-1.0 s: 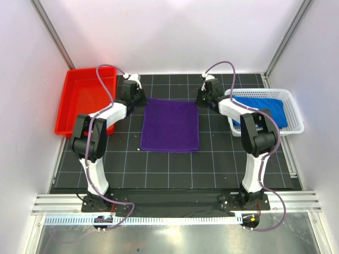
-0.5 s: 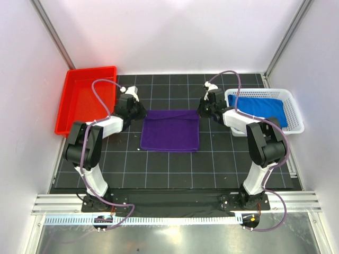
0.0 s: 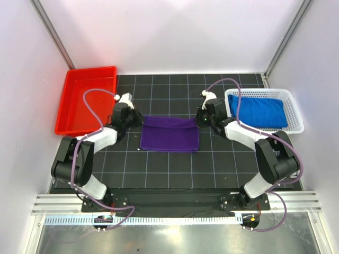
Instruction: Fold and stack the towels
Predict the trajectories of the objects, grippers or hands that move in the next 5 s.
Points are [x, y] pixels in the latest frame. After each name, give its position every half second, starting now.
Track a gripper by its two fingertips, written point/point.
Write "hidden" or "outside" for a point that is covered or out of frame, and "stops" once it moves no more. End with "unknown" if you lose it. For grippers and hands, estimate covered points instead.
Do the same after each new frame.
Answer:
left gripper: [144, 120]/[143, 123] [143, 126]/[142, 131] [142, 130]/[141, 134] [142, 133]/[141, 137] [144, 135]/[142, 140] [148, 127]/[146, 133] [153, 136]/[148, 140] [153, 141]/[148, 144] [152, 143]/[147, 146] [149, 146]/[145, 150] [150, 138]/[146, 142]
right gripper: [196, 121]/[197, 124] [198, 128]/[199, 132] [198, 132]/[199, 136] [197, 135]/[199, 139] [197, 137]/[198, 142] [196, 130]/[197, 137] [194, 134]/[195, 140] [196, 139]/[197, 144] [195, 141]/[197, 146] [195, 145]/[197, 151] [196, 143]/[197, 148]

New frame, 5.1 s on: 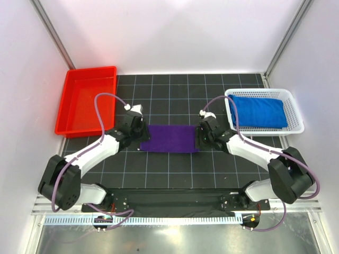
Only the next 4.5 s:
purple towel: [170, 139] [170, 139] [171, 139] [180, 136] [203, 123] [223, 111] [237, 107] [242, 104] [246, 103] [255, 107]
left gripper: [150, 137]/[146, 141] [152, 137]/[148, 142] [152, 141]/[147, 146] [153, 142]/[148, 148] [152, 144]/[146, 151] [149, 149]/[141, 155] [142, 151]/[133, 160] stops
right gripper: [196, 142]/[197, 148] [193, 134]/[193, 140] [194, 135]/[195, 140] [199, 133]/[202, 134] [212, 111]/[216, 112] [228, 97]/[231, 98] [238, 94]/[241, 95] [241, 92]/[244, 92] [242, 91]/[245, 91] [244, 92]/[248, 92]

